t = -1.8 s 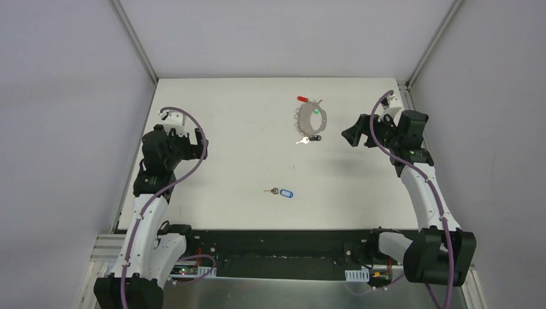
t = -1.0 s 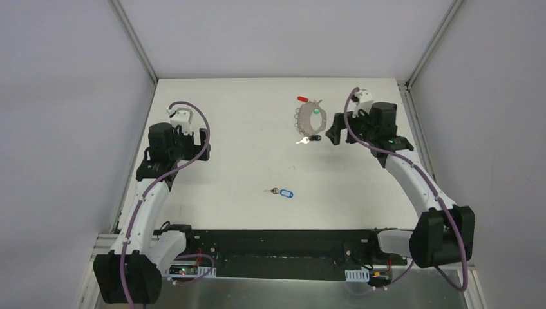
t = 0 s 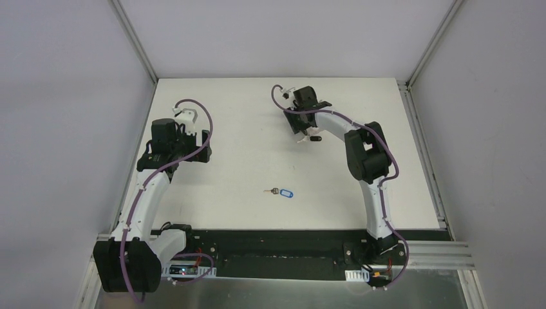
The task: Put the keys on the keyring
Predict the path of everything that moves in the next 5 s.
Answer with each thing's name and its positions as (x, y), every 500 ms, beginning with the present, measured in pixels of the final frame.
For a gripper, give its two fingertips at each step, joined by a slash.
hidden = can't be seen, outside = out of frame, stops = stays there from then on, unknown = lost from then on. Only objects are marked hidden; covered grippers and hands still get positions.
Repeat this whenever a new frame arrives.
metal keyring plate with attached keys: (311, 119) (313, 121) (331, 162) (332, 163) (333, 163) (334, 163) (335, 163) (320, 162) (301, 161) (287, 159) (275, 158)
robot's left gripper: (188, 148)/(210, 151) (189, 147)/(211, 151) (189, 148)/(212, 151) (189, 148)/(212, 152) (189, 148)/(212, 152) (190, 148)/(212, 152) (191, 148)/(213, 152) (194, 147)/(216, 153) (233, 127)/(246, 139) (258, 125)/(265, 133) (265, 137)/(268, 141)
robot's right gripper: (295, 129)/(304, 124) (301, 130)/(301, 130) (315, 165)/(317, 164) (312, 158)/(319, 152) (313, 160)/(319, 154) (314, 162)/(317, 158) (317, 159)/(317, 159) (310, 156)/(310, 156) (286, 139)/(286, 139) (274, 136)/(274, 136) (273, 140)/(273, 140)

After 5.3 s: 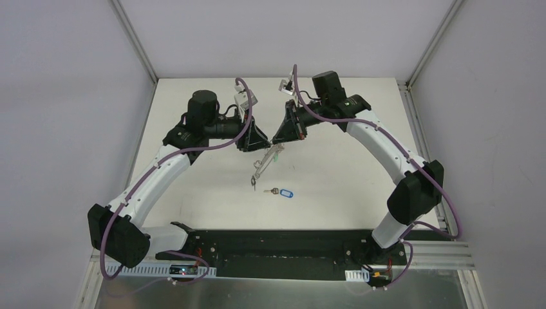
robot's left gripper: (268, 138)/(271, 143) (271, 139)/(273, 142) (273, 142)/(273, 142) (272, 144)/(272, 144) (268, 145)/(268, 145) (270, 150)/(270, 150) (271, 152)/(271, 152) (271, 153)/(271, 153) (269, 136)/(271, 139) stops
robot's right gripper: (273, 142)/(273, 142) (272, 141)/(272, 141) (273, 141)/(273, 141) (274, 144)/(274, 144) (276, 146)/(276, 144) (274, 152)/(274, 149) (272, 152)/(272, 151) (270, 153)/(270, 153) (271, 141)/(271, 141) (271, 138)/(271, 138) (273, 135)/(273, 135)

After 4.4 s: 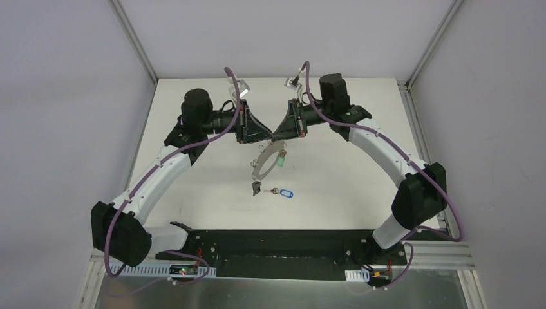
metal keyring plate with attached keys: (268, 159) (269, 158) (270, 157) (268, 159) (271, 157) (275, 158) (271, 160) (268, 161) (272, 167) (276, 169) (276, 169)
robot's left gripper: (272, 132)/(273, 134) (270, 132)/(272, 136) (271, 135)/(271, 136) (270, 136)/(271, 137) (271, 137)/(271, 137) (271, 137)/(271, 137) (273, 137)/(273, 137) (271, 142)/(271, 142) (270, 146)/(270, 146) (271, 152)/(271, 152) (272, 153)/(272, 153)
robot's right gripper: (272, 138)/(272, 138) (273, 135)/(273, 135) (273, 136)/(273, 136) (273, 135)/(273, 135) (273, 135)/(273, 135) (273, 135)/(273, 135) (273, 136)/(273, 136) (273, 142)/(273, 142) (273, 148)/(273, 147) (273, 150)/(273, 148) (271, 152)/(271, 152)

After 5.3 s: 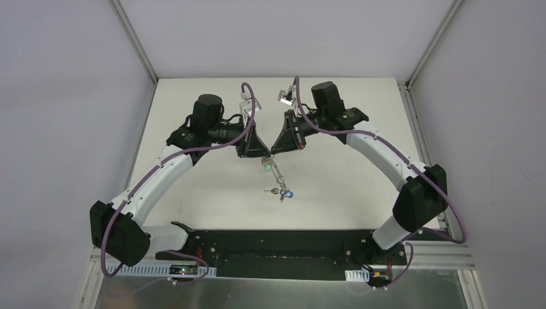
metal keyring plate with attached keys: (276, 172) (269, 161) (267, 156) (271, 158) (274, 159) (274, 160) (273, 168) (276, 169) (277, 172) (274, 173) (271, 163)
robot's left gripper: (272, 153)/(272, 153) (270, 136)/(272, 139) (271, 135)/(272, 136) (272, 136)/(272, 136) (272, 136)/(272, 136) (271, 141)/(271, 141) (270, 151)/(270, 151) (272, 152)/(272, 152) (273, 153)/(273, 153) (273, 153)/(273, 153) (270, 140)/(271, 143)
robot's right gripper: (271, 152)/(271, 152) (271, 141)/(271, 141) (273, 136)/(273, 136) (275, 135)/(275, 135) (274, 135)/(274, 135) (275, 141)/(275, 141) (275, 150)/(275, 146) (274, 158)/(274, 154) (273, 155)/(273, 154) (273, 155)/(273, 155) (275, 142)/(275, 142)

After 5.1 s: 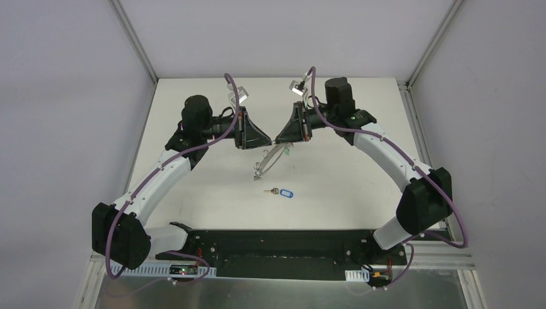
metal keyring plate with attached keys: (270, 159) (270, 159) (274, 159) (274, 160) (271, 166) (272, 169) (273, 172) (273, 167) (268, 165) (268, 170) (263, 172)
robot's left gripper: (271, 139)/(272, 140) (271, 138)/(272, 140) (273, 140)/(273, 141) (273, 142)/(273, 142) (269, 152)/(269, 152) (270, 155)/(270, 155) (272, 154)/(272, 154) (272, 147)/(273, 148) (274, 143)/(274, 144) (270, 148)/(270, 148) (261, 156)/(261, 156)
robot's right gripper: (275, 141)/(275, 141) (275, 139)/(275, 139) (275, 138)/(275, 138) (275, 139)/(275, 139) (278, 148)/(278, 145) (274, 156)/(274, 152) (272, 156)/(272, 155) (272, 147)/(272, 147) (273, 143)/(273, 143) (276, 144)/(276, 142) (279, 147)/(281, 140)

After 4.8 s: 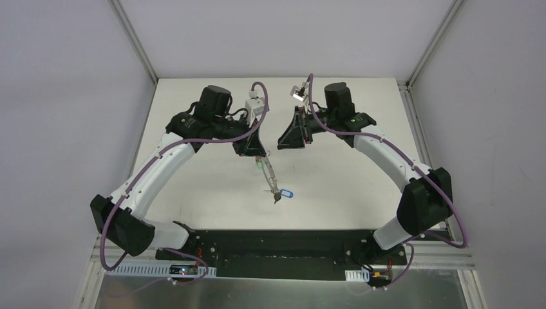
metal keyring plate with attached keys: (268, 172) (256, 171) (243, 177) (227, 190) (219, 197) stops
robot's left gripper: (267, 153)/(267, 153) (253, 156)/(253, 156) (240, 163)/(240, 163) (220, 178)/(220, 178) (214, 187)/(214, 187) (212, 188)/(212, 188) (214, 190)/(214, 190) stops
robot's right gripper: (278, 147)/(278, 143) (283, 149)/(290, 137) (286, 170)/(296, 157) (279, 202)/(284, 187) (277, 201)/(280, 189) (277, 194)/(279, 185) (275, 191)/(278, 182) (277, 192)/(279, 186) (277, 189)/(278, 185) stops

